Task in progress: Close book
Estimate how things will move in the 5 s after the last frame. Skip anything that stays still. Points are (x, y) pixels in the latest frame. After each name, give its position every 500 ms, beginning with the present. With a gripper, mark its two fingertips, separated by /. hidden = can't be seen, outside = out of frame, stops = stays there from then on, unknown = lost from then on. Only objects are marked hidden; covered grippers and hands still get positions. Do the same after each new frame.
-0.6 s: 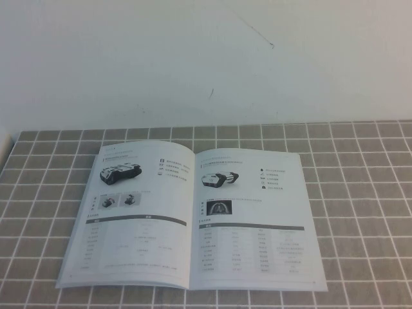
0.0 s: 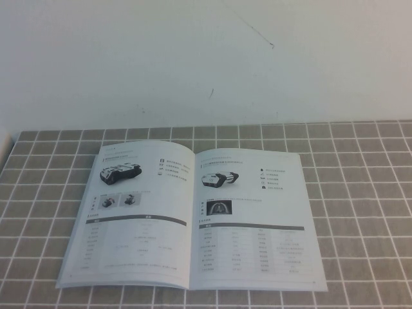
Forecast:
robot catalog book: (192, 218) (192, 218) (192, 218) (192, 218) (192, 218) (192, 218) (192, 218) (193, 217) (195, 216) (214, 212) (237, 204)
left gripper: outside outside outside outside outside (59, 229)/(60, 241) (92, 207)/(92, 217) (101, 201)/(102, 211) (105, 198)/(106, 207) (136, 188)/(136, 197) (183, 152)/(183, 161)
right gripper: outside outside outside outside outside (295, 185)/(301, 195) (282, 210)/(291, 221) (274, 228)/(284, 240) (274, 230)/(283, 241) (274, 231)/(283, 241) (277, 232)/(285, 243)

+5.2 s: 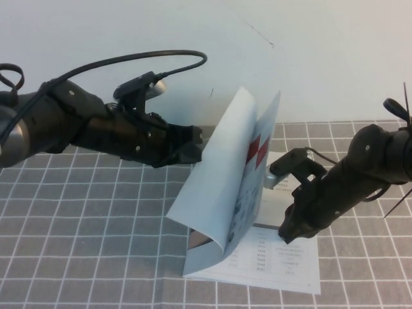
robot catalog book: (243, 201) (251, 211) (254, 220) stops
left gripper: (201, 131)/(202, 141) (229, 87)/(230, 98) (136, 70)/(133, 89) outside outside outside outside outside outside outside outside
right gripper: (279, 233)/(287, 243) (327, 195)/(336, 204) (279, 201)/(286, 212) (292, 157)/(299, 167) (302, 121)/(309, 131) outside outside outside outside outside outside

